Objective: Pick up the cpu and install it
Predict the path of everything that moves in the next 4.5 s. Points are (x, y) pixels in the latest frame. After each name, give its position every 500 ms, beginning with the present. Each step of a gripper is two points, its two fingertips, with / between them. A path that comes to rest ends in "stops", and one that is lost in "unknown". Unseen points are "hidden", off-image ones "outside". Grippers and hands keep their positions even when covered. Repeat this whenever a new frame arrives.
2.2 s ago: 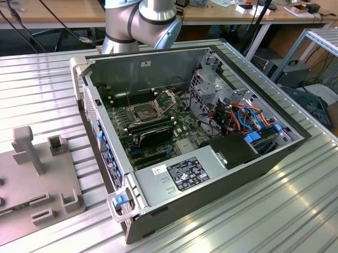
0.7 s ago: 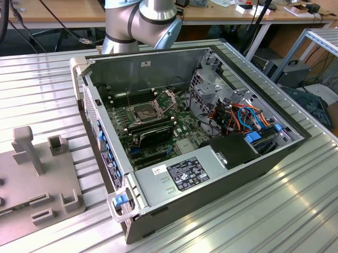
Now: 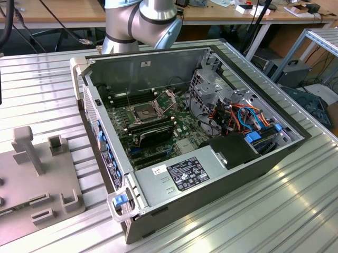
square silver CPU chip: hidden hidden hidden hidden hidden (0, 122) (0, 122) (1, 122) (4, 121) (10, 120)
gripper: outside outside (4, 125)/outside (10, 124)/outside (10, 123)/outside (10, 123)/outside (11, 123)/outside (14, 123)/outside (20, 121)/outside (28, 120)/outside

